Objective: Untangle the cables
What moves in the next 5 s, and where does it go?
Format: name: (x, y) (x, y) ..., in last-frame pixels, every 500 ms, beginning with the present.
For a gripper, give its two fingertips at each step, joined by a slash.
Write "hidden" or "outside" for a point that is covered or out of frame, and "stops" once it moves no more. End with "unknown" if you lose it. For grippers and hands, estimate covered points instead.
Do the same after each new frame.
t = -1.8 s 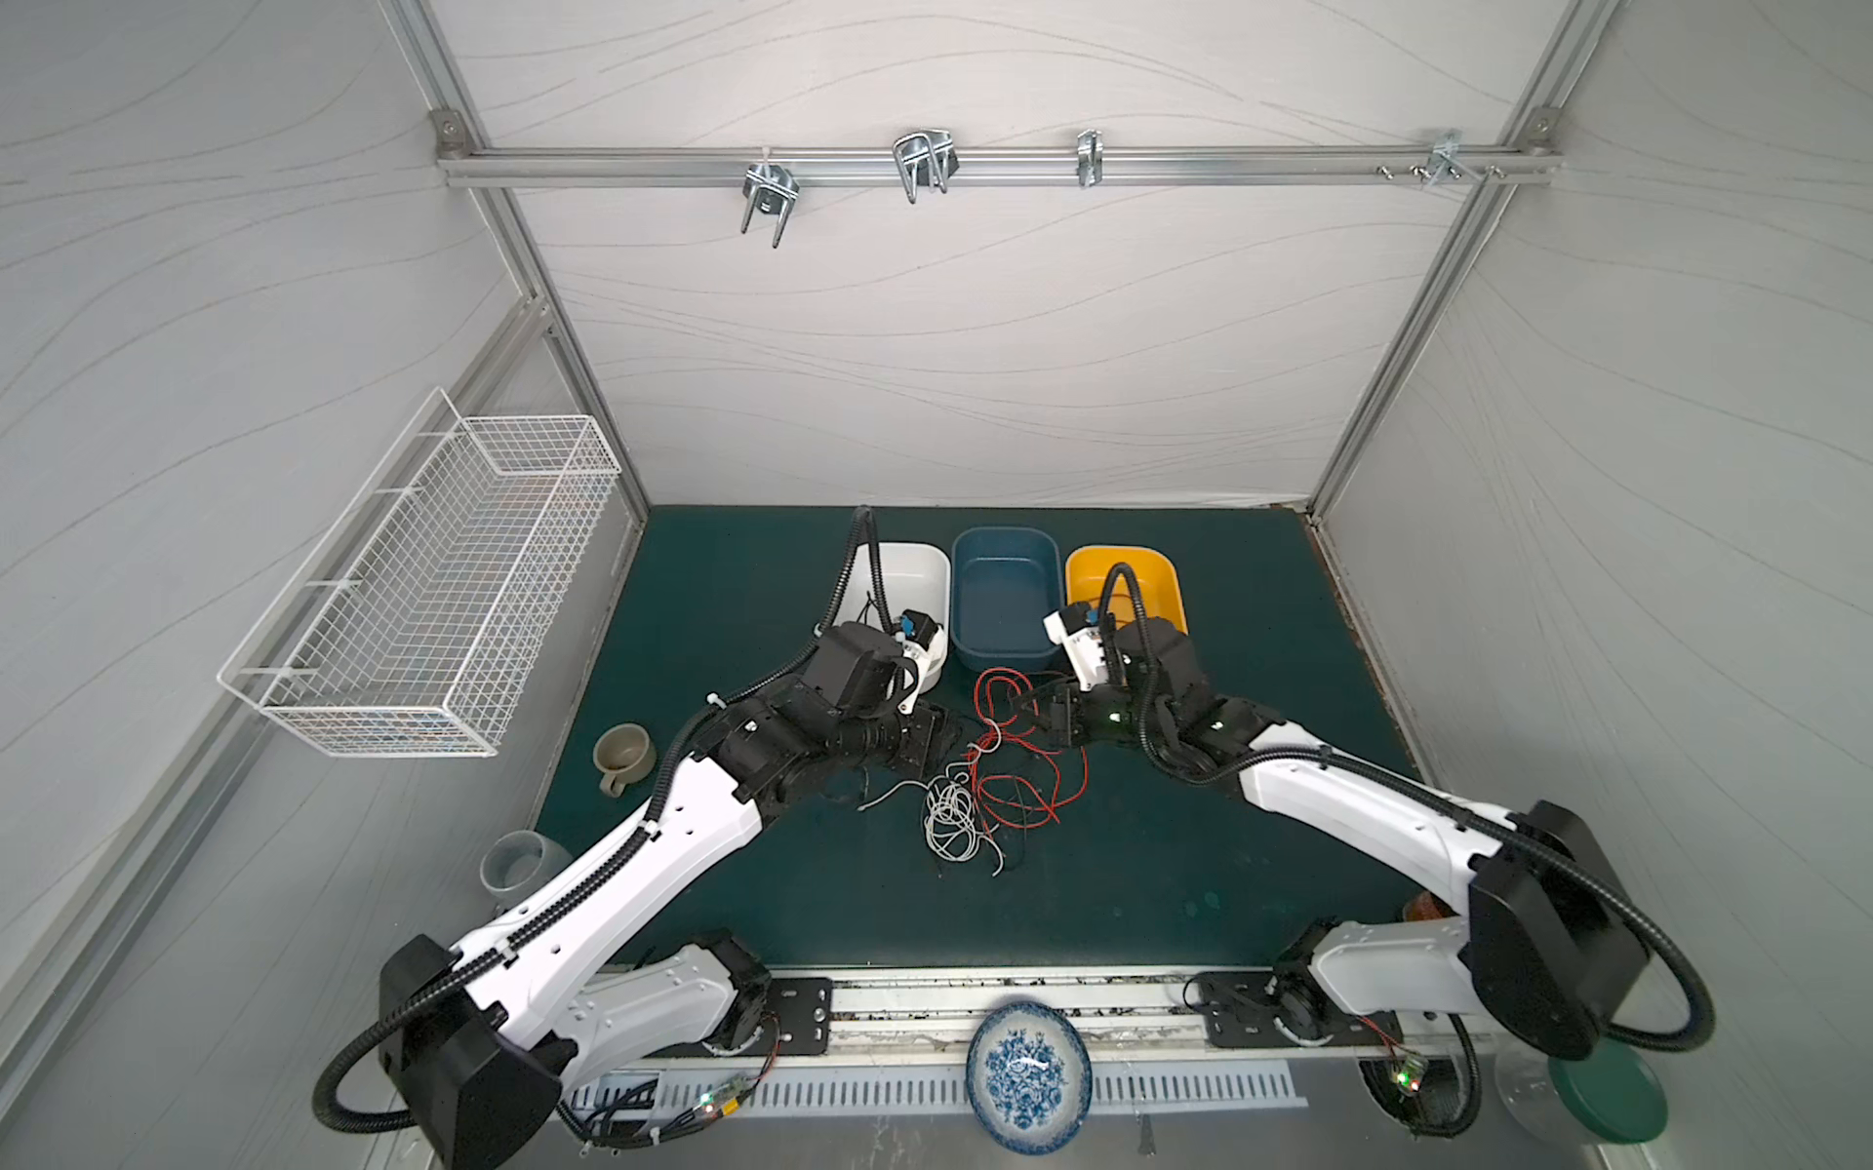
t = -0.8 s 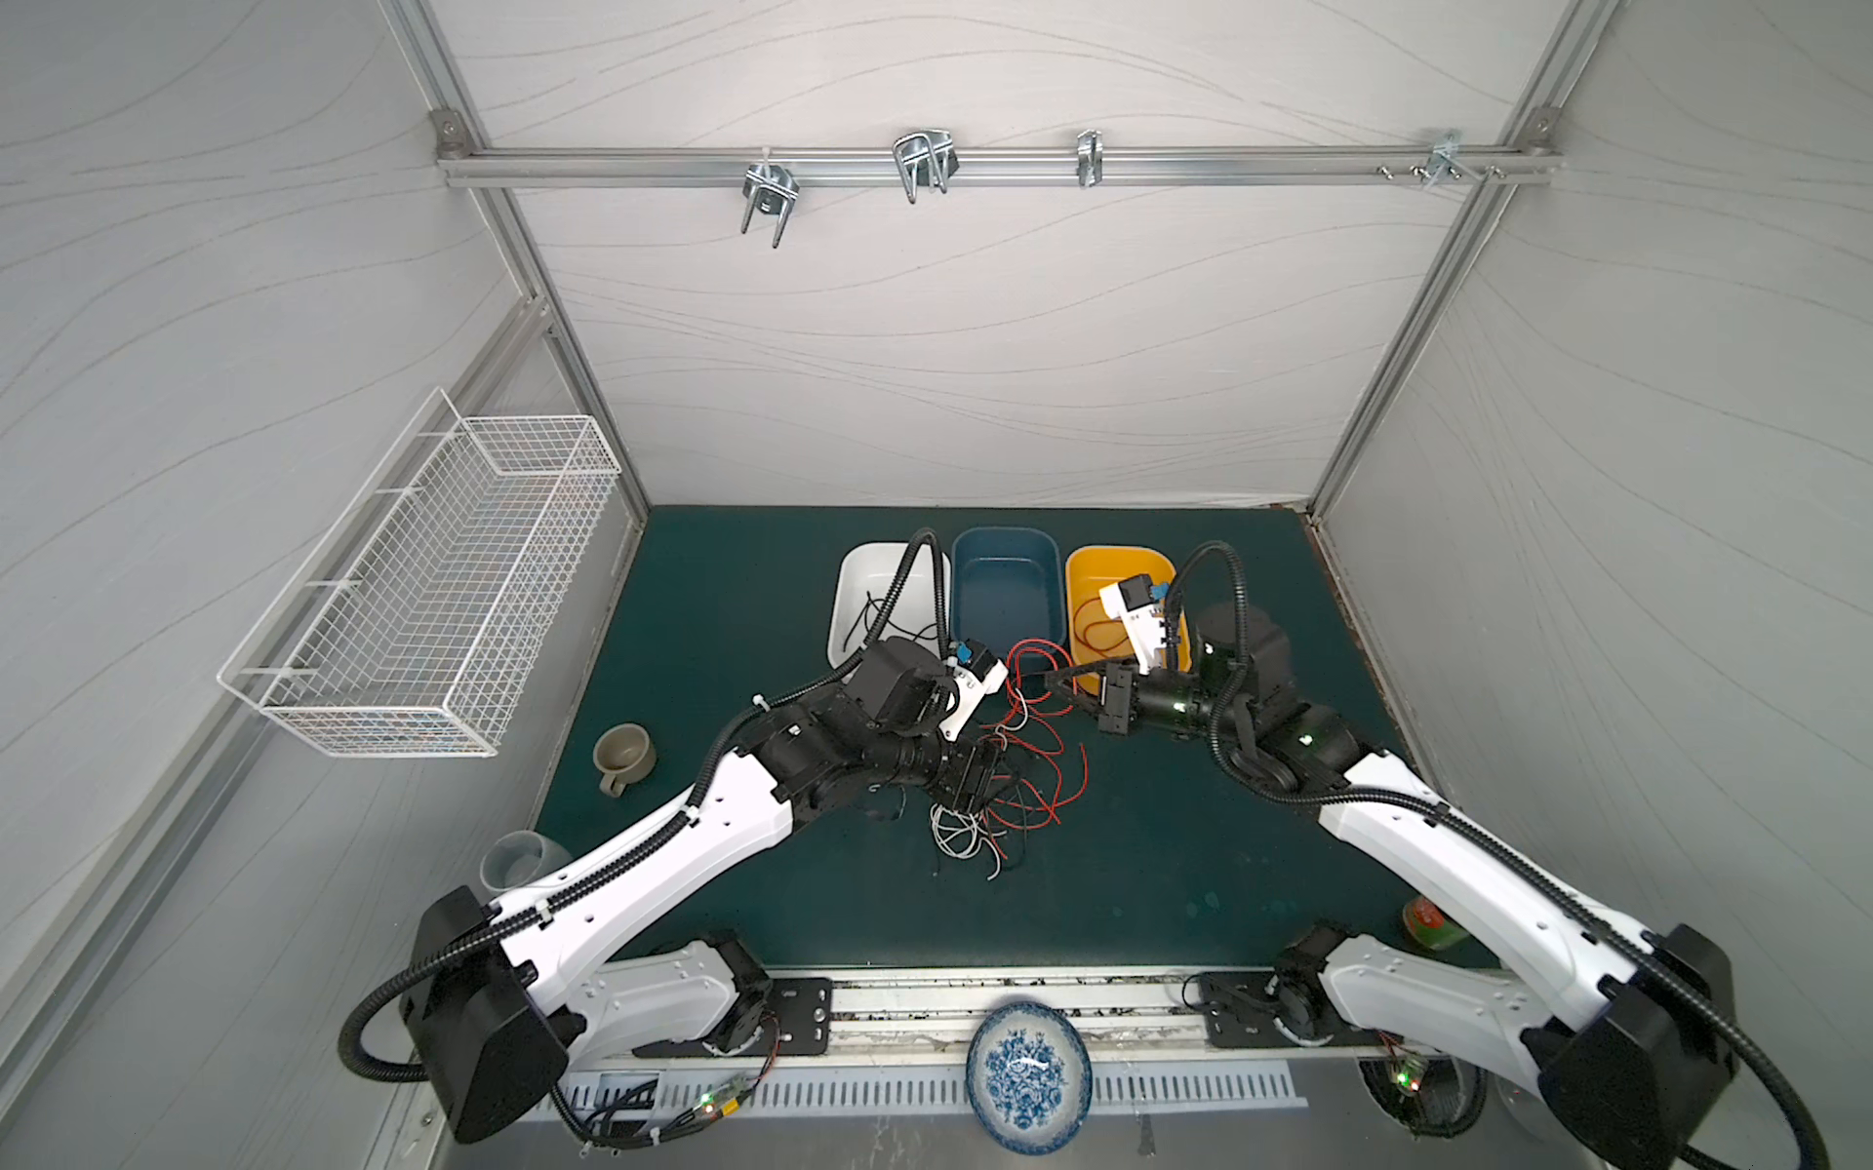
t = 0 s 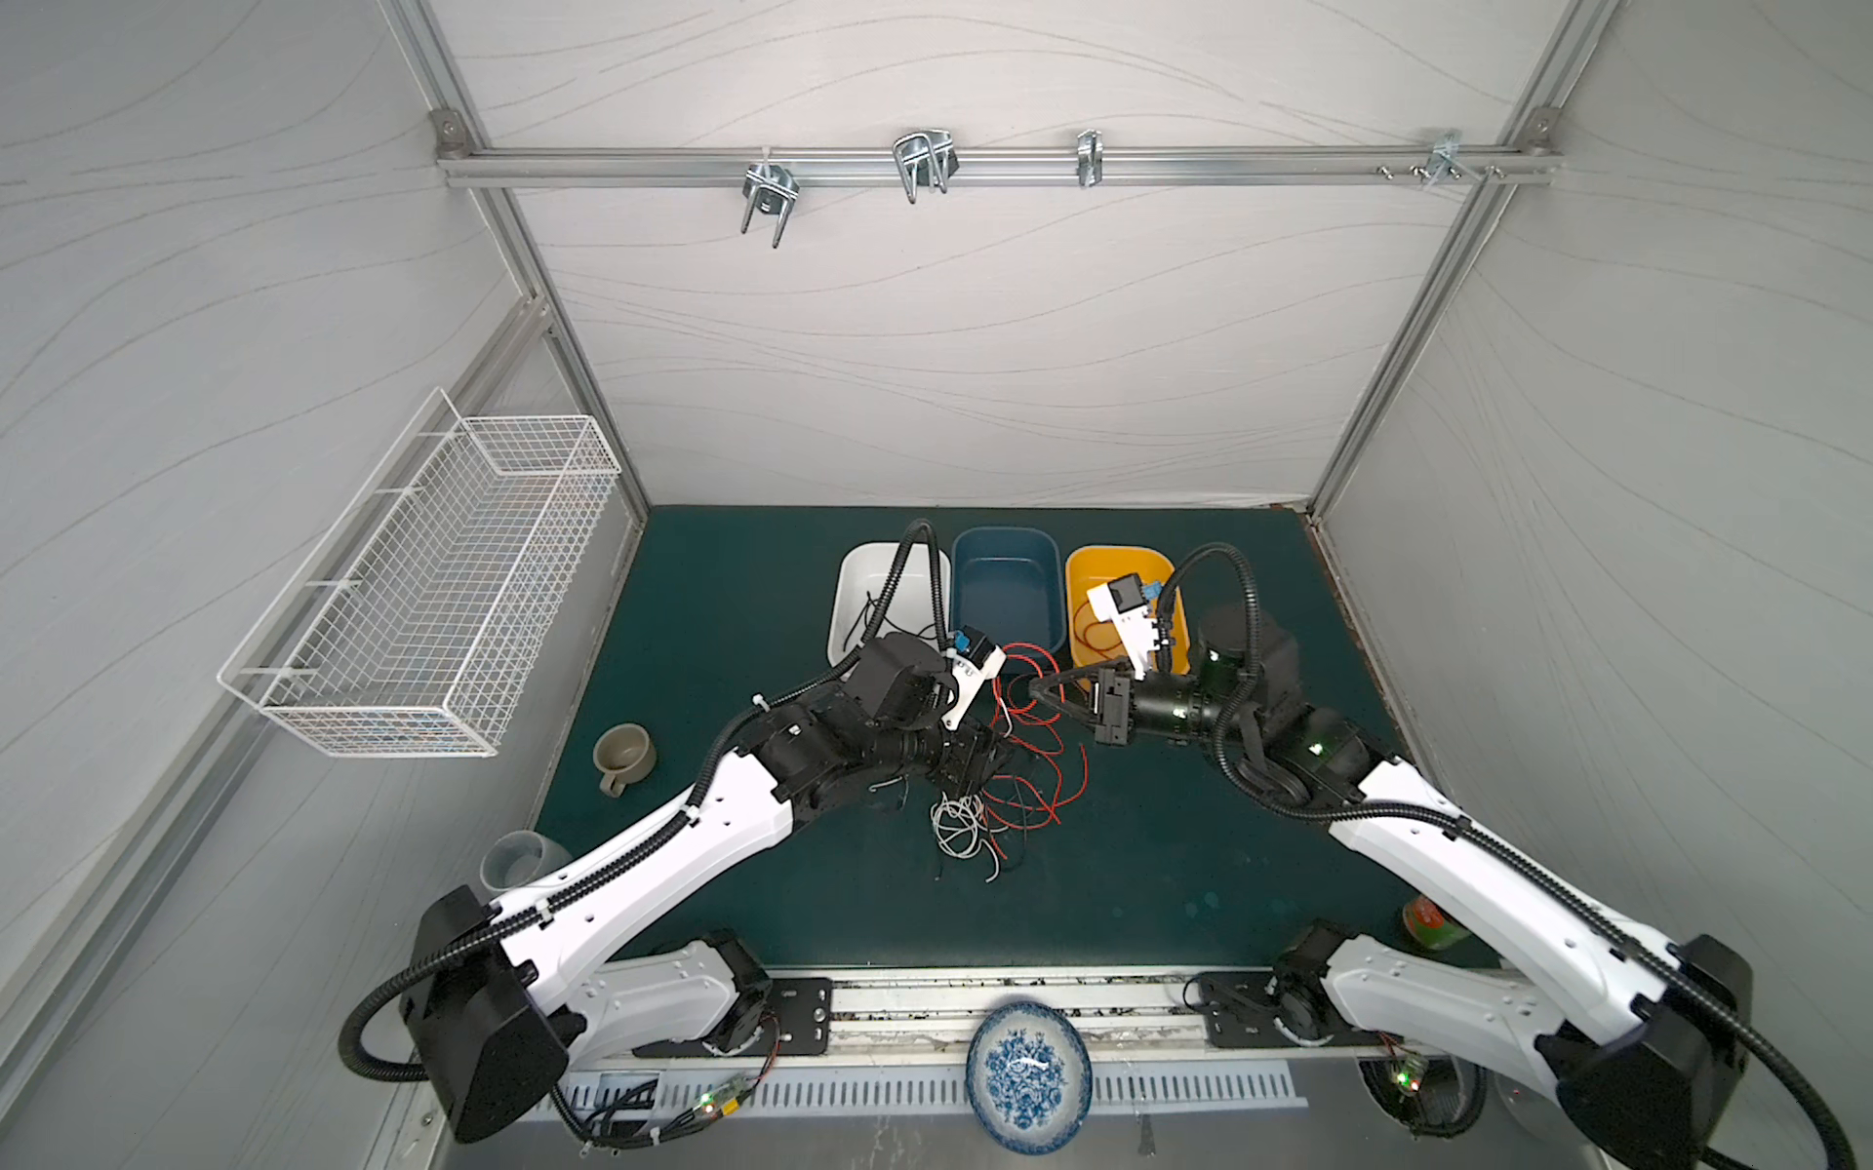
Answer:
red cable: (1024, 690) (1019, 695) (1051, 671) (1076, 662) (1106, 655) (1168, 614) (1158, 597) (1129, 601) (1126, 615) stops
left gripper: (1001, 758)/(995, 781) (988, 755)/(982, 776) (994, 752)/(988, 773) (999, 749)/(990, 771) (993, 738)/(979, 762) (965, 712)/(959, 747) (943, 711)/(936, 746) stops
right gripper: (1033, 682)/(1033, 690) (1028, 692)/(1028, 701) (1068, 670)/(1068, 679) (1094, 667)/(1094, 676) (1123, 664)/(1123, 672) (1181, 616)/(1181, 625) (1174, 584)/(1174, 593) (1140, 578)/(1140, 587) (1124, 596)/(1124, 604) (1111, 609)/(1112, 619) (1114, 606)/(1117, 619)

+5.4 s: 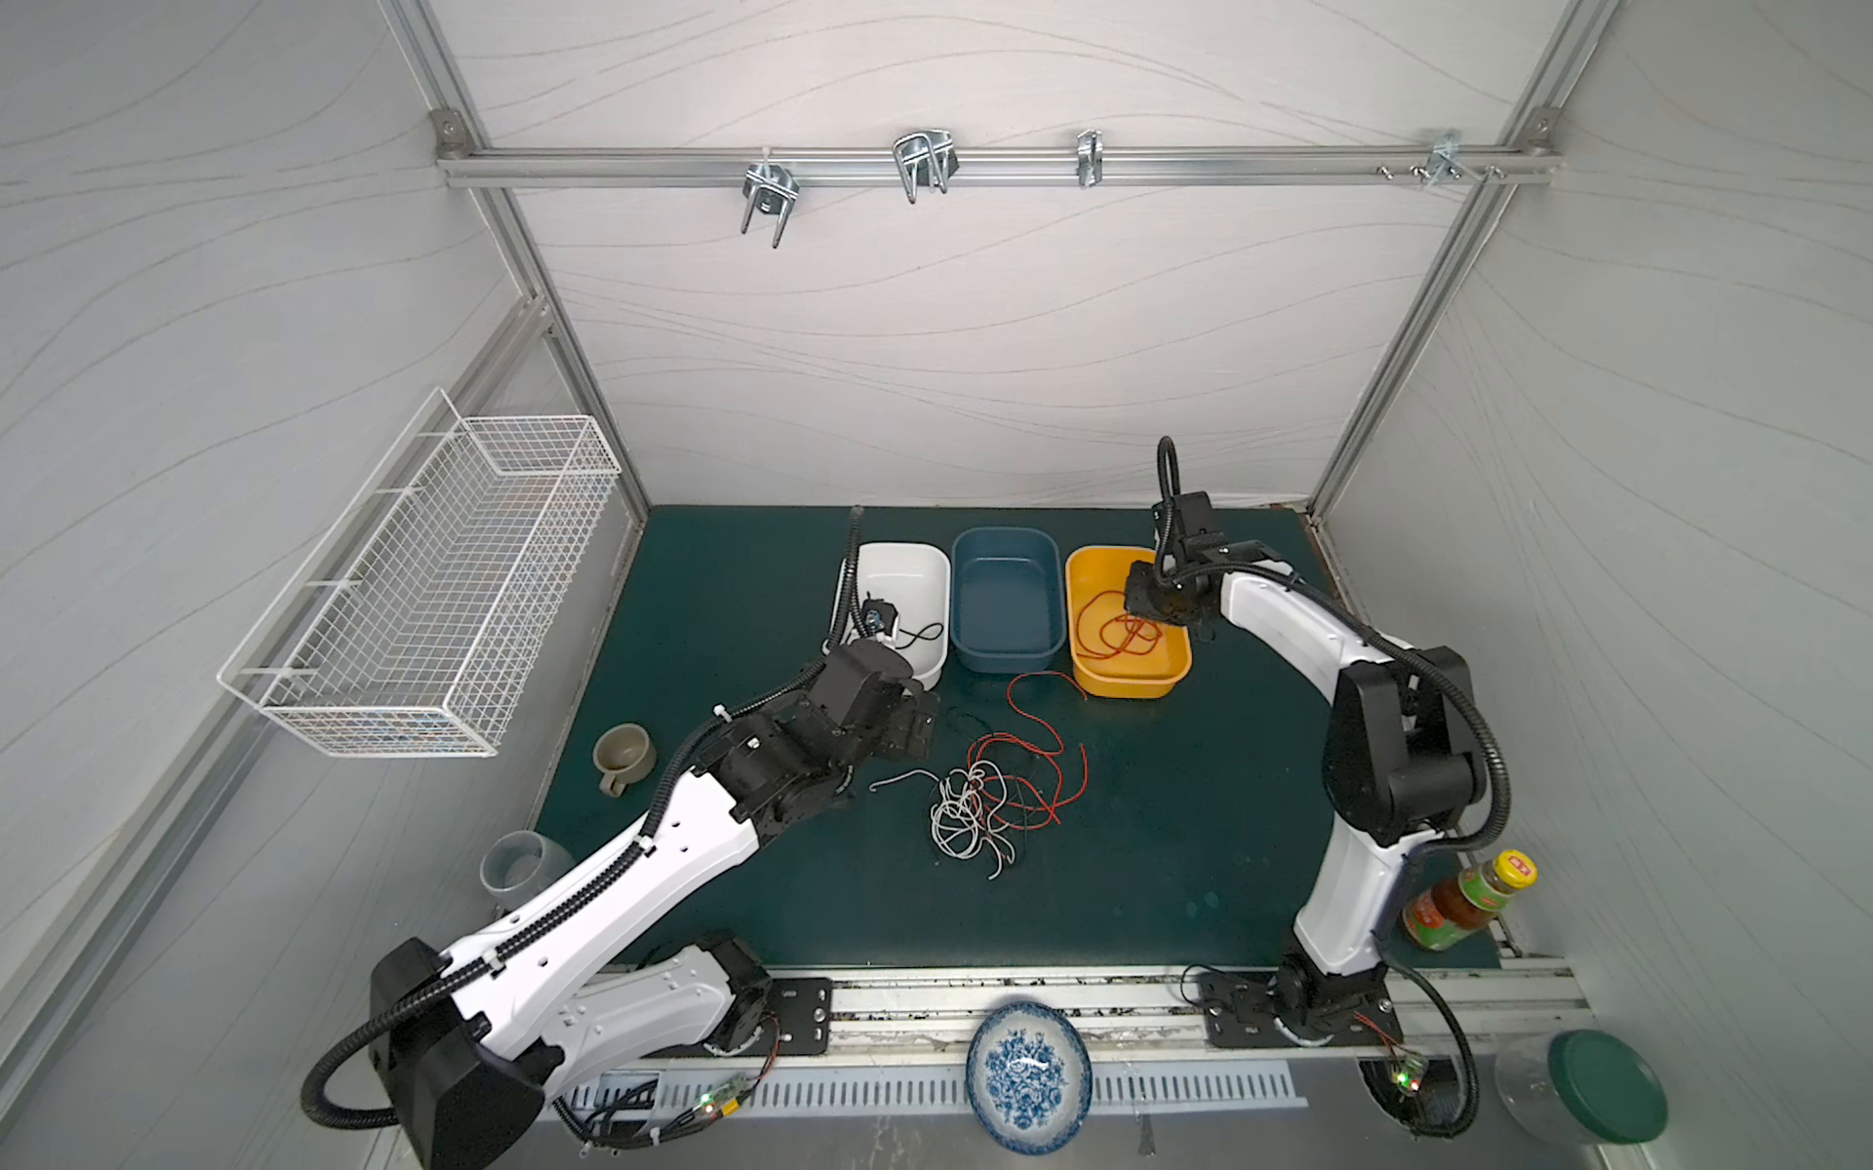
white cable: (969, 810) (969, 810) (969, 810) (969, 810) (969, 810) (969, 810) (969, 810) (972, 809) (975, 808) (984, 790) (998, 738)
left gripper: (936, 711)/(928, 746) (939, 713)/(930, 748) (941, 714)/(932, 749) (949, 718)/(939, 753) (969, 735)/(954, 768) (990, 770)/(966, 794) (992, 781)/(966, 799) (992, 782)/(972, 795) (992, 783)/(979, 792) (991, 755)/(985, 762) (987, 678)/(985, 687)
right gripper: (1127, 591)/(1130, 608) (1115, 598)/(1117, 618) (1106, 596)/(1109, 617) (1114, 580)/(1117, 607) (1121, 606)/(1125, 639) (1160, 705)/(1171, 742) (1191, 766)/(1209, 807) stops

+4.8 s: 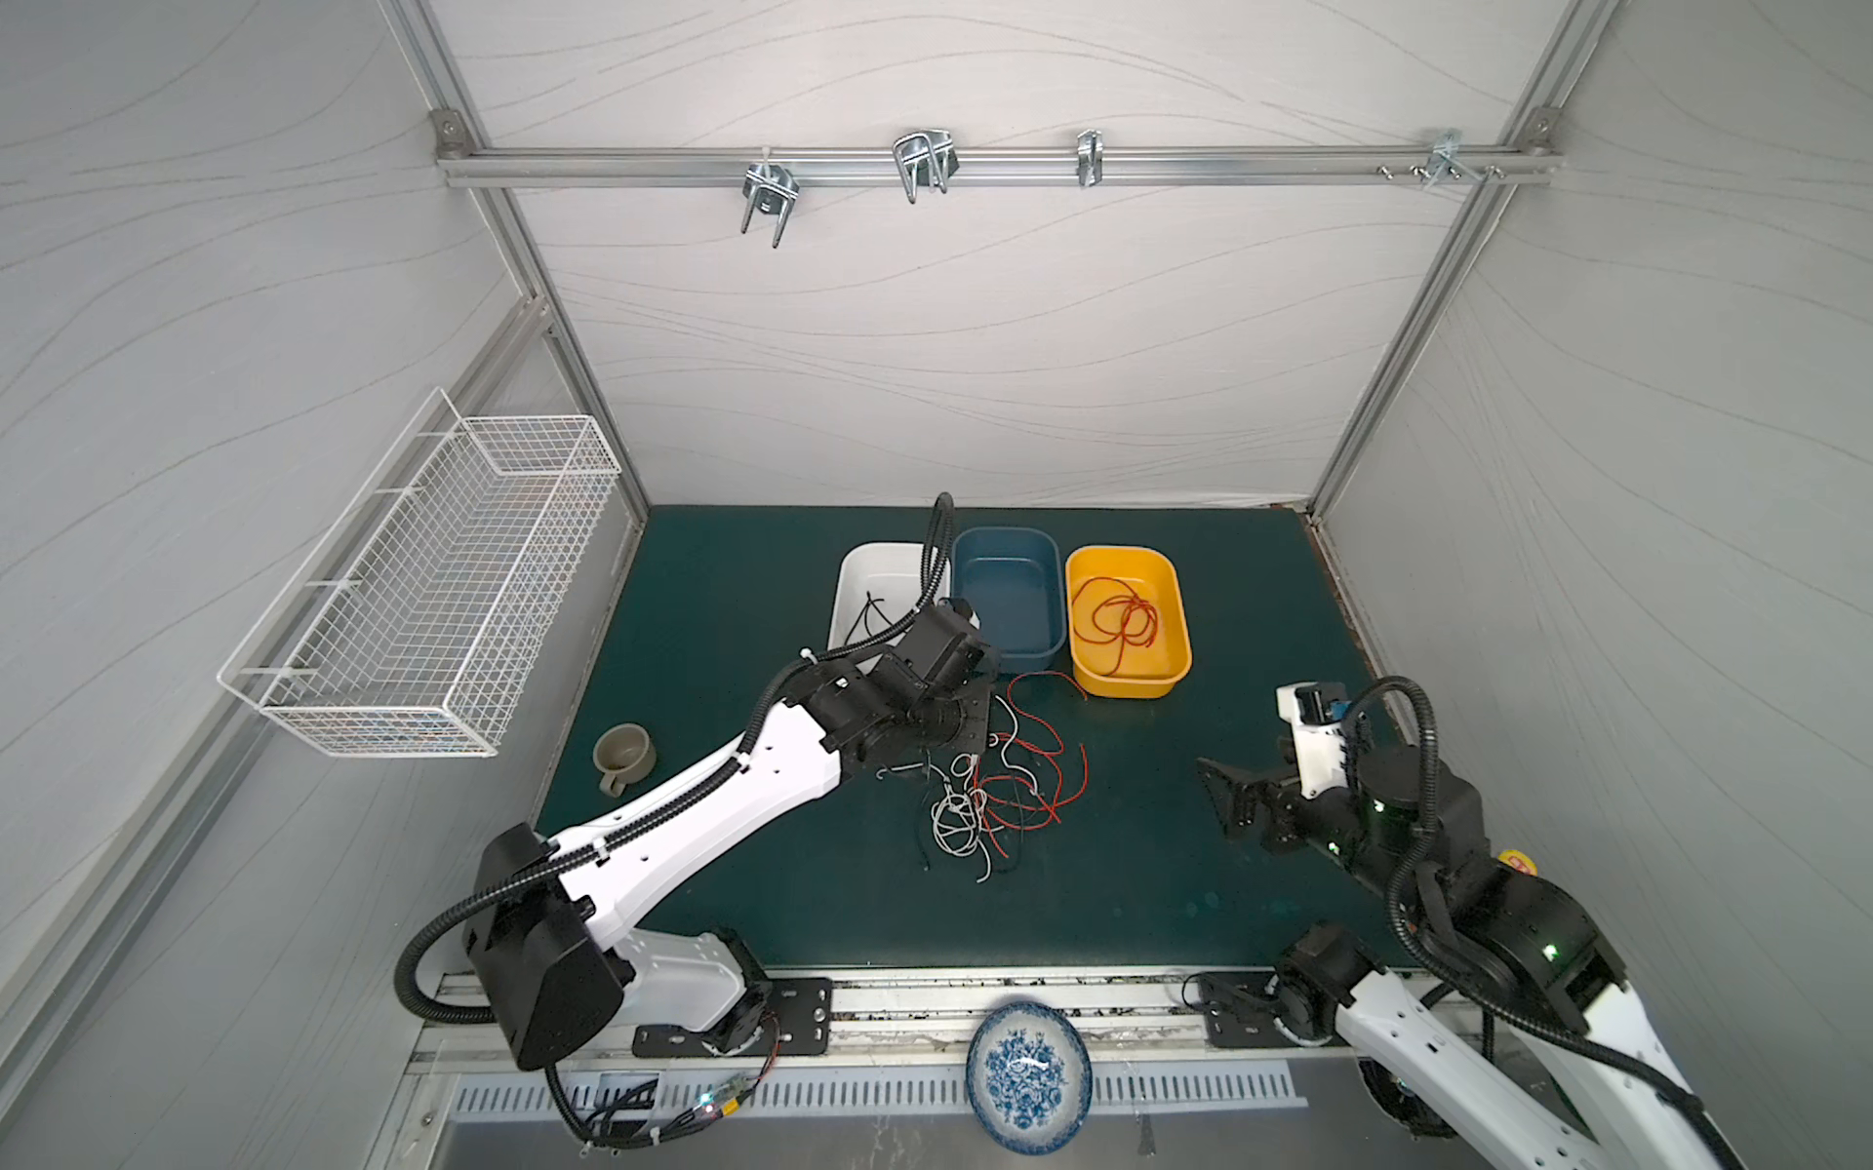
white cable: (995, 763) (1004, 699) (1014, 638) (1027, 628) (1033, 624) (1027, 626) (1024, 620) (993, 603) (964, 605) (1021, 591) (1017, 586)
white cable: (948, 801) (948, 799) (980, 750) (986, 749) (989, 749) (995, 758) (1001, 752) (1008, 759) (1019, 773) stops
white cable: (966, 822) (966, 819) (988, 770) (1001, 765) (1004, 762) (1010, 772) (1018, 766) (1028, 771) (1047, 781) stops
black cable: (983, 796) (983, 796) (1000, 798) (1015, 803) (1021, 807) stops
left gripper: (989, 711)/(986, 720) (983, 629)/(983, 638) (986, 570)/(986, 579) (1007, 563)/(1007, 572) (1015, 560)/(1015, 569) (1013, 556)/(1013, 565) (998, 544)/(998, 553) (954, 527)/(954, 536) (932, 516)/(932, 525) (963, 526)/(963, 535) (997, 523)/(997, 532)
right gripper: (1197, 760)/(1217, 804) (1197, 760)/(1217, 804) (1185, 768)/(1205, 812) (1105, 779)/(1116, 815) (1041, 767)/(1048, 800) (1024, 760)/(1030, 778) (1027, 760)/(1033, 775) (1049, 773)/(1053, 787) (1066, 770)/(1071, 790) (1097, 743)/(1109, 778) (1144, 740)/(1161, 787)

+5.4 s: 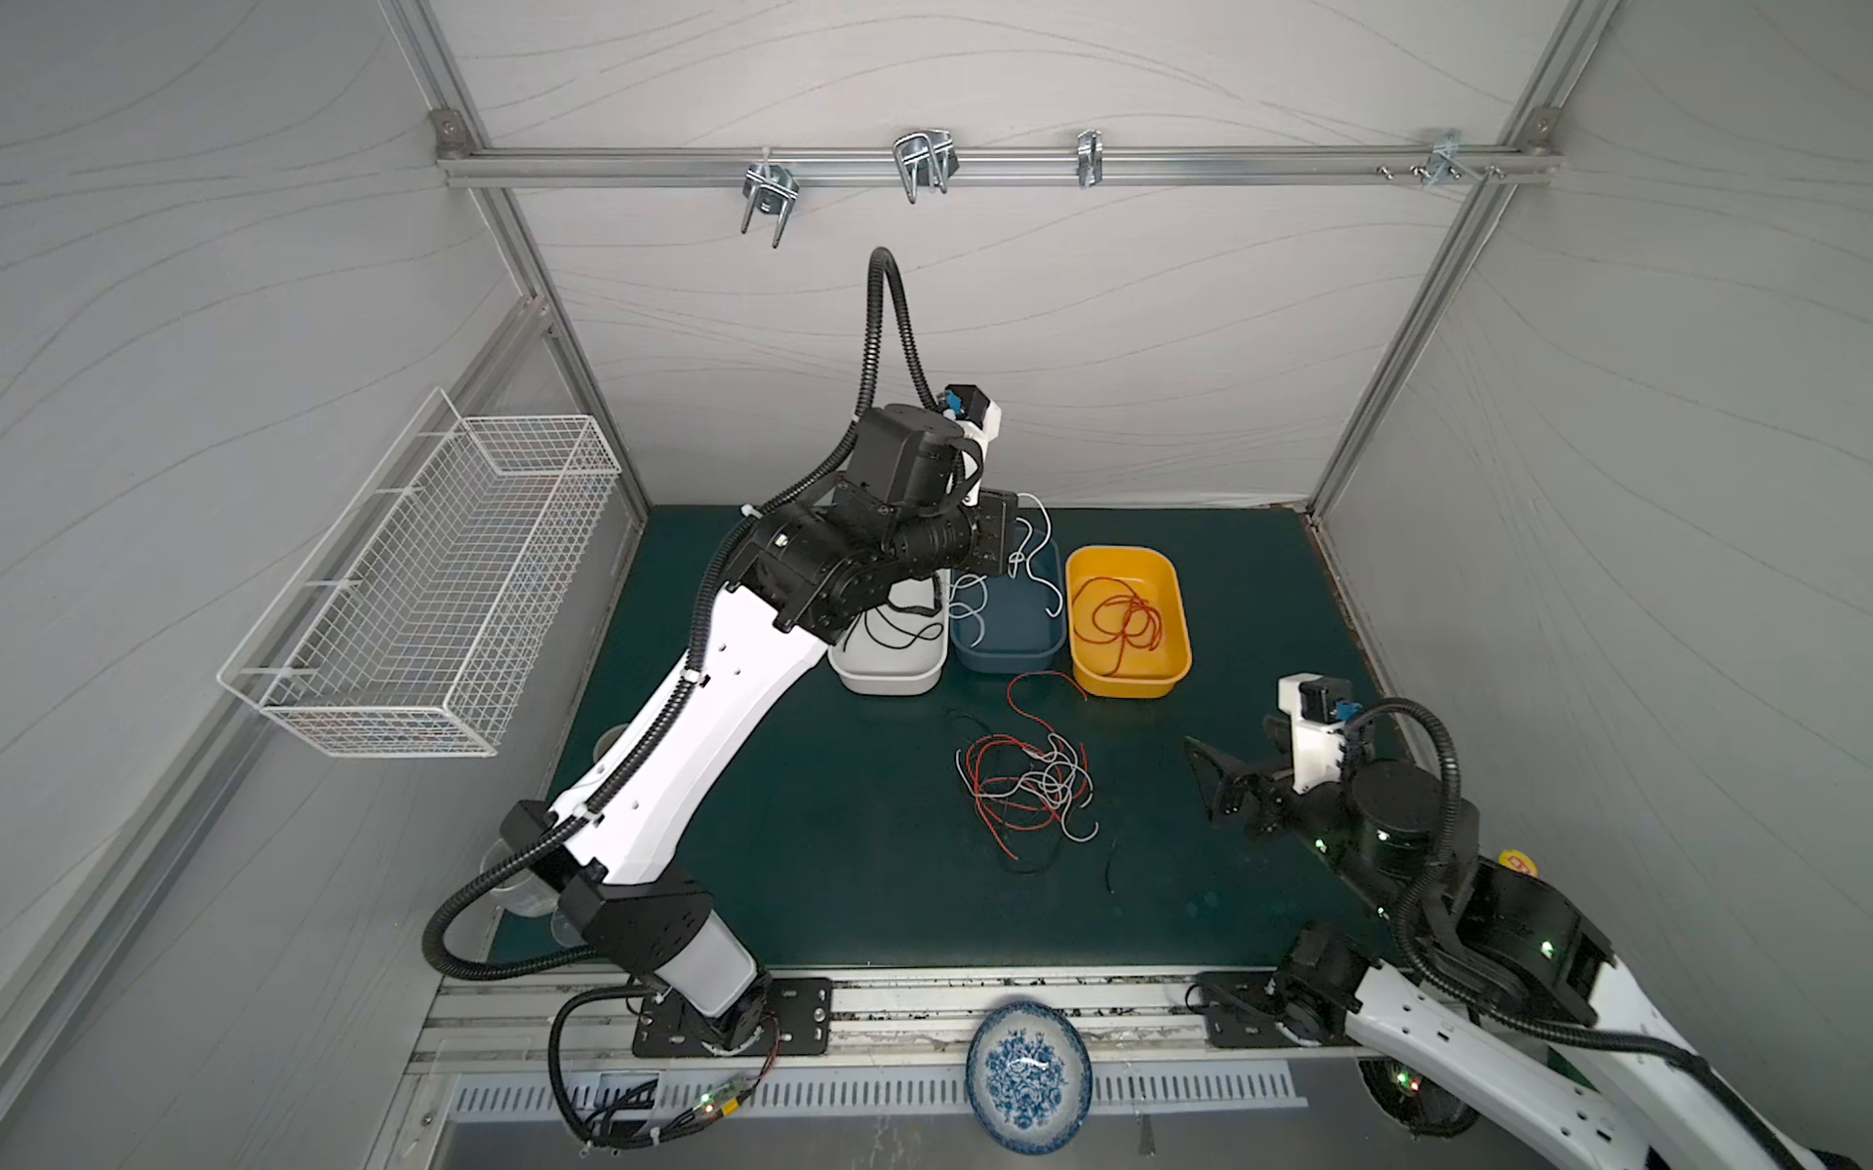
white cable: (1013, 582) (1048, 573) (1018, 600) (1018, 605) (1013, 616) (1002, 627) stops
left gripper: (1027, 521)/(1027, 529) (1039, 500)/(1039, 509) (1045, 515)/(1042, 524) (1045, 533)/(1039, 542) (1027, 566)/(1019, 572) (1014, 603)/(995, 609) (1013, 601)/(985, 607) (1011, 582)/(981, 589) (985, 597)/(964, 616) (921, 673)/(916, 709) (867, 752)/(864, 790)
right gripper: (1185, 737)/(1206, 796) (1203, 755)/(1226, 810) (1197, 766)/(1220, 822) (1189, 769)/(1215, 824) (1188, 772)/(1212, 827) (1183, 772)/(1209, 828) (1182, 772)/(1209, 828) (1179, 774)/(1205, 830) (1169, 777)/(1196, 832) (1150, 778)/(1177, 830) (1111, 770)/(1130, 817)

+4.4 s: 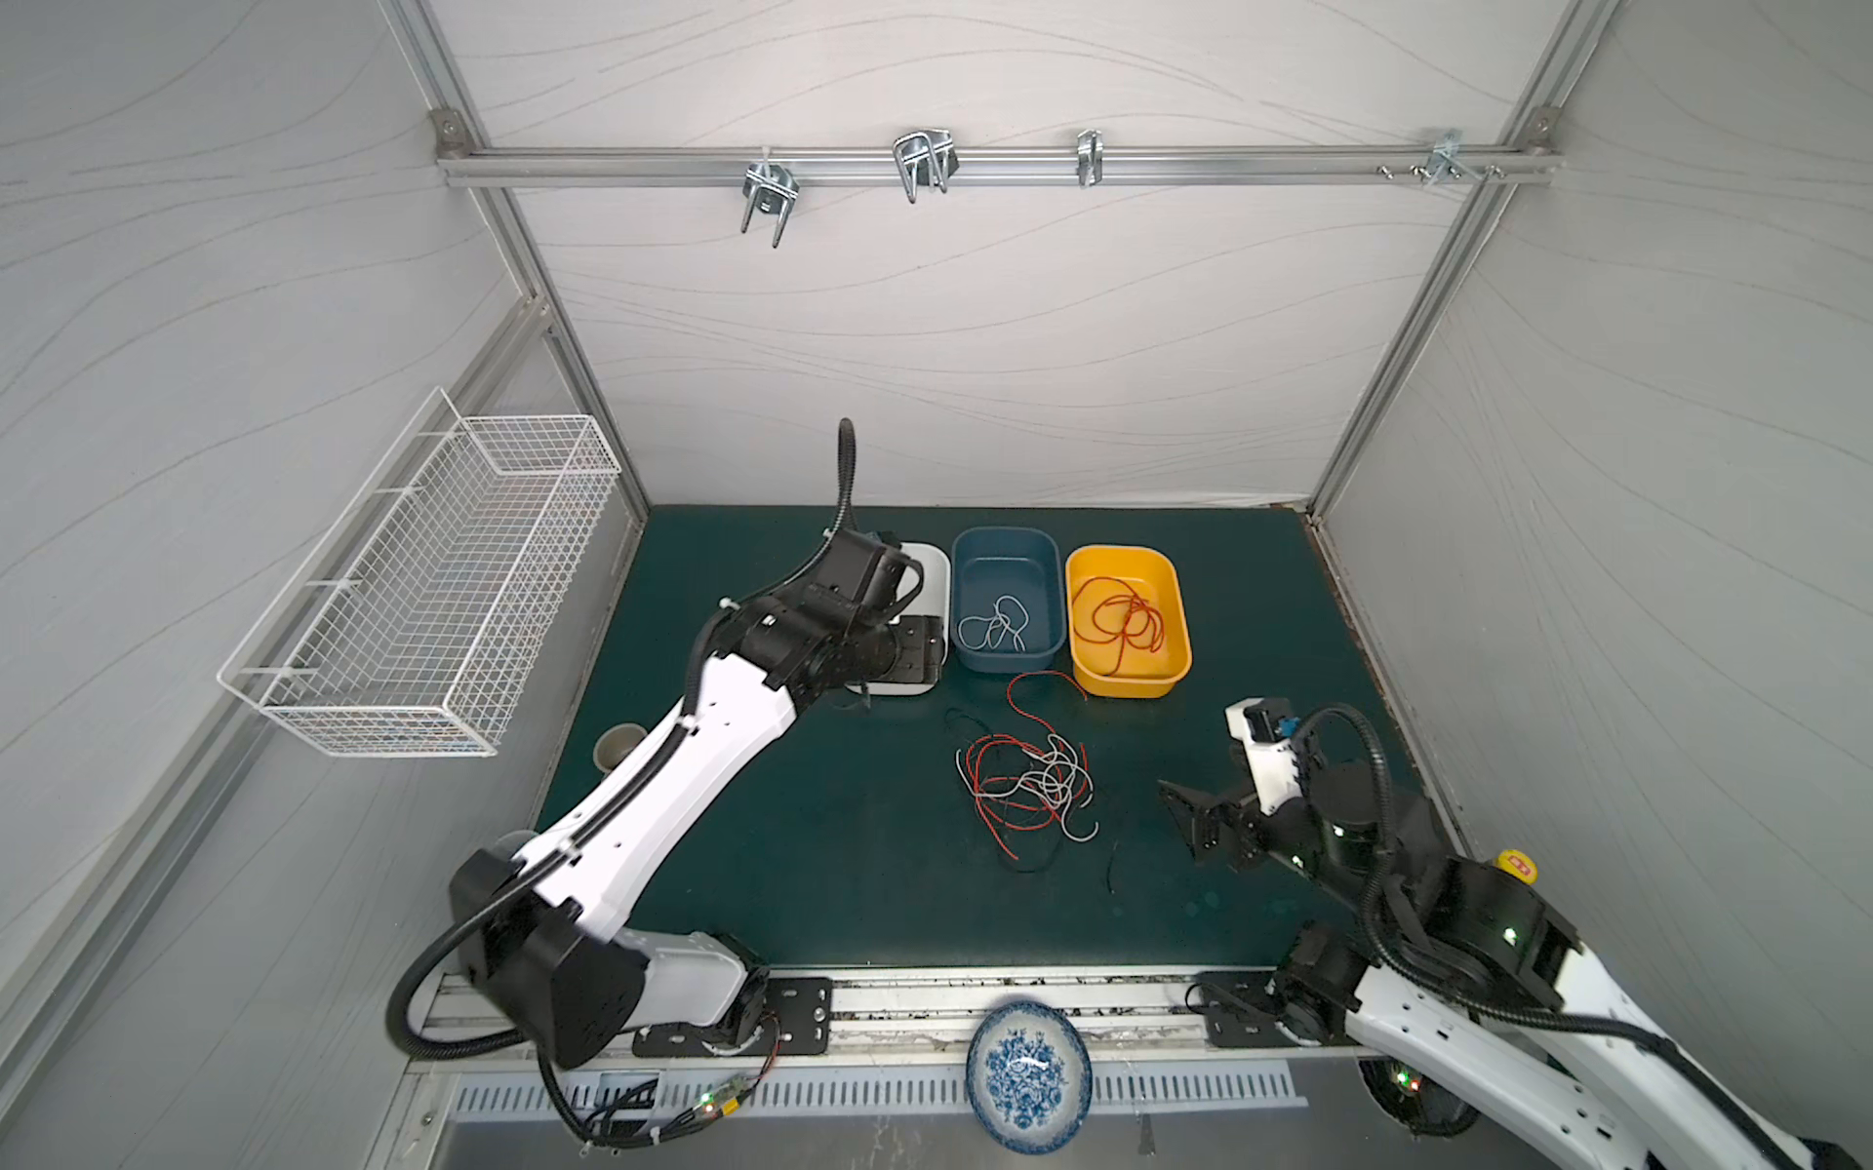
white cable: (1024, 781) (1024, 781) (1024, 781) (1024, 781) (1024, 781) (1024, 781) (1024, 781) (1019, 779) (1013, 754) (1008, 720) (1000, 720)
white cable: (1059, 787) (1059, 787) (1059, 787) (1059, 787) (1059, 787) (1059, 787) (1060, 786) (1062, 779) (1054, 738) (1037, 688) (1020, 682)
left gripper: (945, 638)/(939, 673) (867, 752)/(864, 790) (869, 752)/(866, 790) (866, 752)/(863, 790) (866, 752)/(863, 790) (869, 752)/(866, 790) (869, 752)/(866, 790) (869, 752)/(866, 790) (875, 753)/(872, 791) (882, 754)/(877, 795) (931, 760)/(925, 801)
right gripper: (1156, 781)/(1185, 834) (1127, 771)/(1149, 820) (1069, 763)/(1080, 807) (1042, 747)/(1048, 787) (1042, 751)/(1050, 787) (1048, 758)/(1053, 783) (1048, 762)/(1050, 774) (1045, 746)/(1048, 758) (1046, 704)/(1049, 715) (1038, 666)/(1038, 675) (1010, 659)/(1010, 668)

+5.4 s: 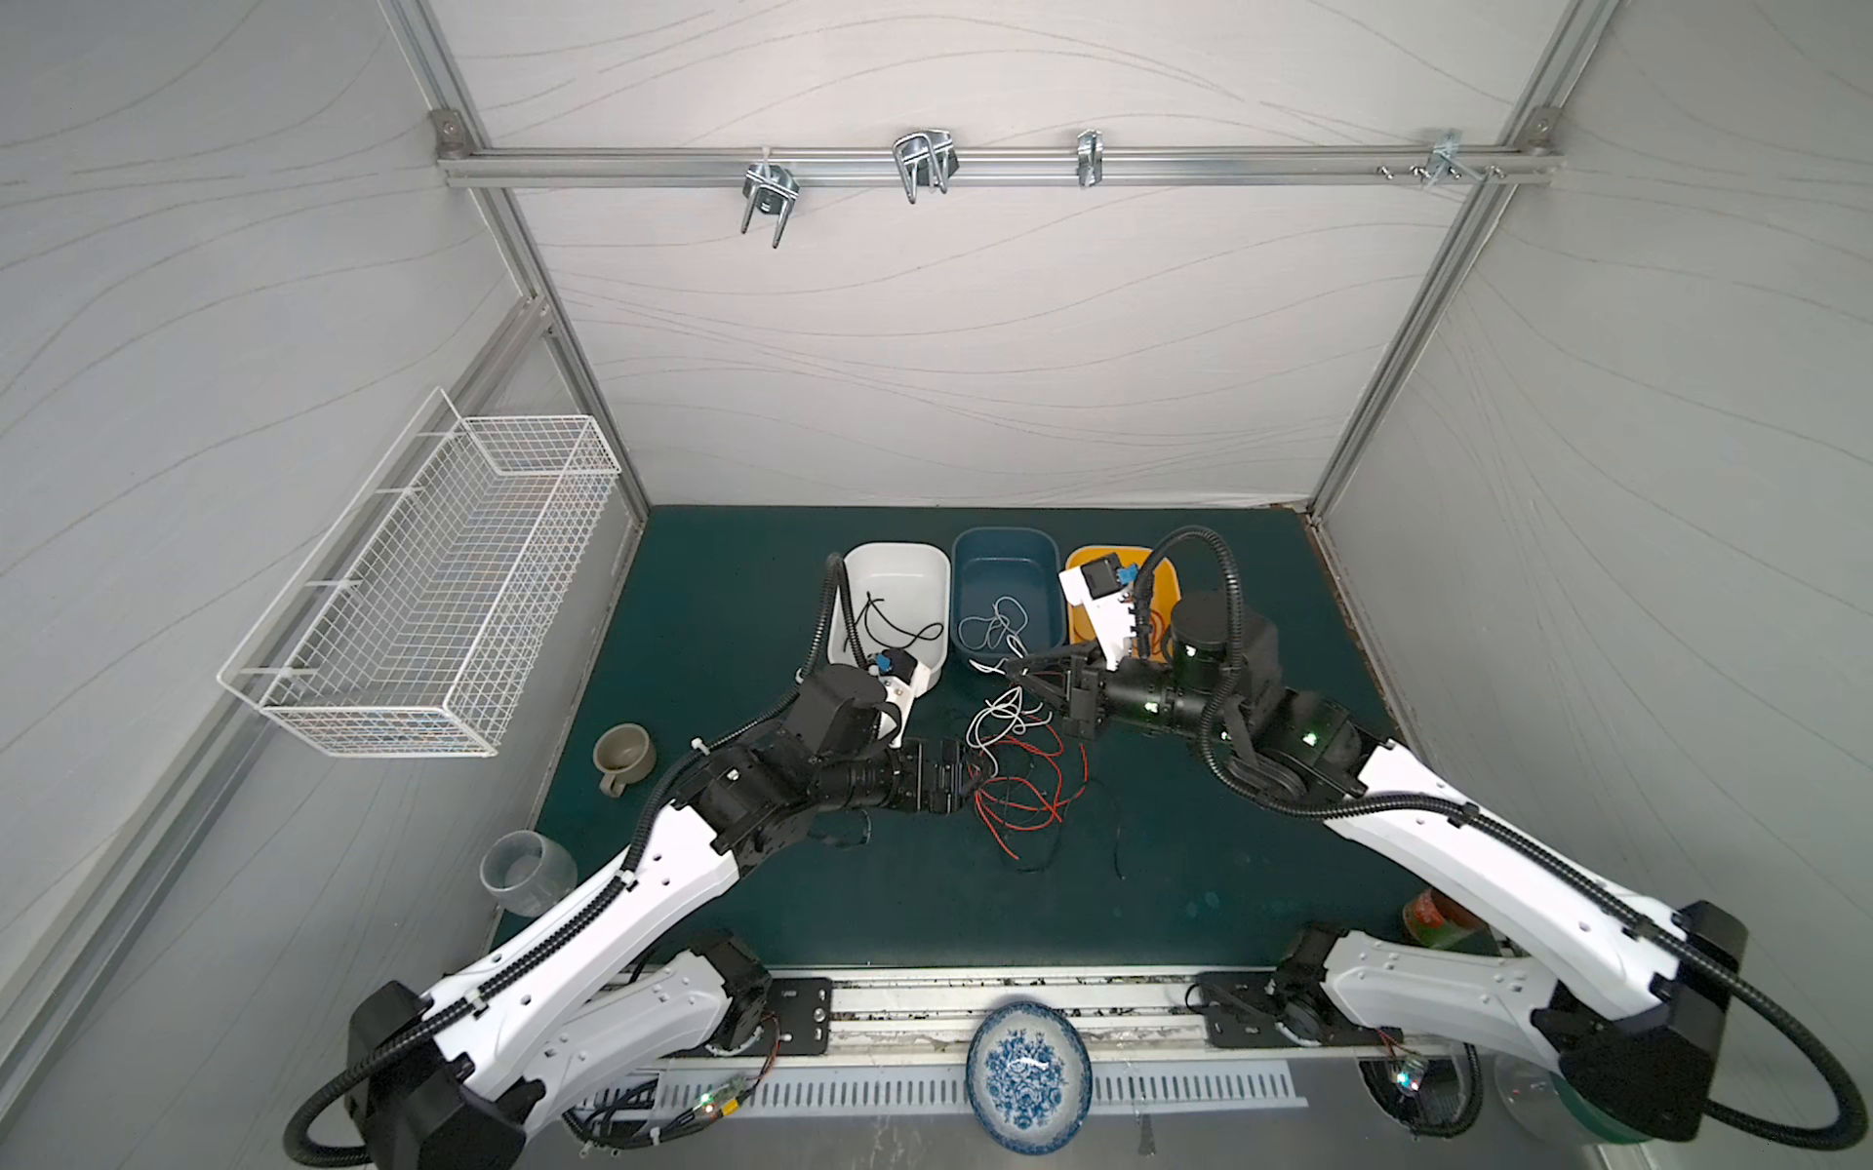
white cable: (998, 722) (998, 725) (992, 723) (986, 721) (983, 720) (988, 724) (987, 735) (967, 746) (918, 749) (849, 762) (866, 768)
white cable: (1016, 684) (1010, 687) (1005, 692) (1000, 695) (998, 696) (1007, 698) (1054, 692) (1096, 697) (1138, 715) (1222, 727) (1169, 694)
left gripper: (978, 760)/(972, 799) (986, 746)/(983, 784) (984, 746)/(981, 778) (985, 748)/(984, 766) (986, 749)/(986, 758) (982, 749)/(982, 758) (957, 772)/(957, 781) (912, 800)/(912, 808) (864, 790)/(864, 799) (833, 777)/(833, 786) (844, 773)/(844, 782)
right gripper: (1001, 664)/(1001, 673) (995, 670)/(995, 679) (999, 674)/(999, 683) (996, 681)/(996, 690) (992, 684)/(992, 693) (1006, 684)/(1006, 693) (1099, 666)/(1099, 675) (1165, 672)/(1165, 680) (1219, 694)/(1219, 703) (1240, 702)/(1240, 711) (1204, 661)/(1204, 669)

